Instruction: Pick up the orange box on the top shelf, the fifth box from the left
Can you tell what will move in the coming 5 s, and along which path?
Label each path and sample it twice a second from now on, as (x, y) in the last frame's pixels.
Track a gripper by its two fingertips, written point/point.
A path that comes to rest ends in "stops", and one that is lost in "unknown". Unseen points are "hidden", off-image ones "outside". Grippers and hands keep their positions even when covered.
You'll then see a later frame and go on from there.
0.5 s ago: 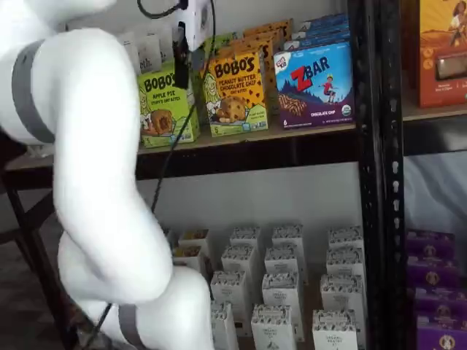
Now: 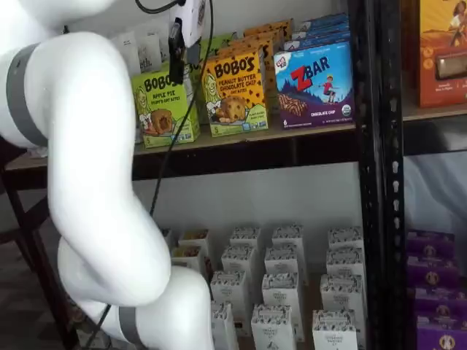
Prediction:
gripper: (178, 79)/(193, 62) (184, 73)/(199, 53) (197, 69)/(211, 48) (207, 65)/(220, 43) (218, 64)/(230, 42) (224, 70)/(235, 48) (224, 75)/(235, 56) (223, 79)/(233, 63) (222, 82)/(232, 65) (220, 85)/(231, 67) (221, 86)/(230, 69)

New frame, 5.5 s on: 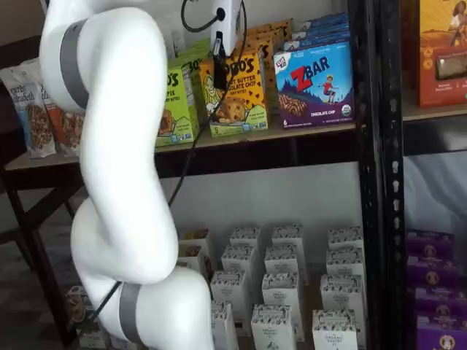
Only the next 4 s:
orange Bobo's peanut butter chocolate chip box: (234, 93) (234, 93) (234, 93) (234, 93) (233, 92) (232, 91) (231, 90) (221, 85) (214, 81)
gripper: (222, 85)/(230, 71) (223, 84)/(230, 71) (223, 85)/(230, 71) (222, 85)/(229, 72) (222, 85)/(228, 74) (222, 84)/(227, 75) (220, 82)/(225, 74) (212, 76)/(218, 68) (195, 66)/(202, 59)

